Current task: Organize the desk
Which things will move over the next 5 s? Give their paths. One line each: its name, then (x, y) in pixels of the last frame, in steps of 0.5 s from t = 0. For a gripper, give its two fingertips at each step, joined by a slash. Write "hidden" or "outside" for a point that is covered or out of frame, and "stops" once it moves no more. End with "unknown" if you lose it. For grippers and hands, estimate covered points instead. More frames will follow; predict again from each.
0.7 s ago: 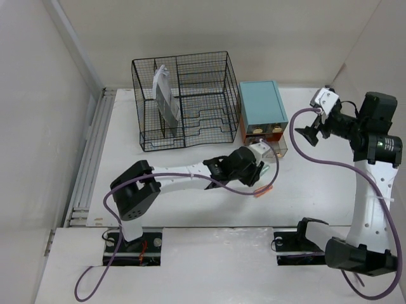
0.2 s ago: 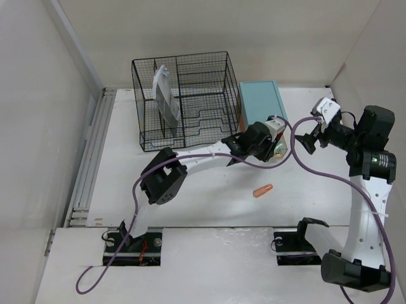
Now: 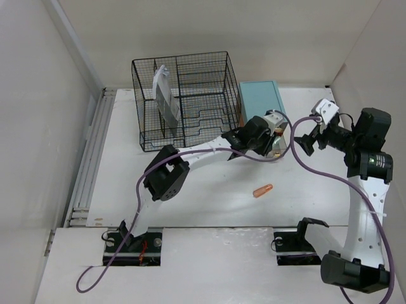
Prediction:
robot's left gripper: (267, 146)/(271, 149) (270, 142)/(275, 145) (272, 143)/(276, 146) (270, 137)/(278, 143) (253, 151)/(254, 152) (210, 166)/(224, 173) (205, 165)/(219, 171) (202, 167)/(216, 173) stops
robot's right gripper: (293, 135)/(309, 115) (293, 135)/(310, 116) (293, 137)/(310, 118) (293, 137)/(311, 118) (297, 144)/(298, 142) (272, 183)/(269, 171) (265, 190)/(261, 179) (261, 196)/(257, 186) (263, 199)/(258, 190) (257, 186)/(256, 181) (270, 146)/(273, 141)

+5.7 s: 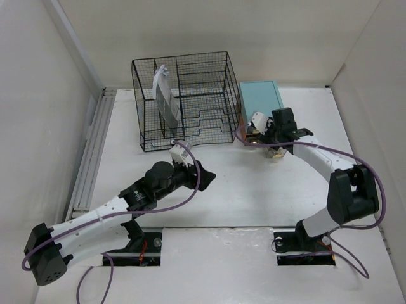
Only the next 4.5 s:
clear drawer with gold knob: (276, 148) (276, 148) (276, 148) hidden hidden hidden (273, 132) (273, 132) (273, 132) hidden
robot's right gripper: (272, 142)/(278, 133) (274, 141)/(274, 141) (273, 156)/(273, 156) (272, 142)/(272, 142) (274, 138)/(274, 138) (266, 140)/(266, 140) (254, 147)/(254, 147) (259, 143)/(259, 143) (253, 150)/(253, 150) (255, 135)/(269, 116)

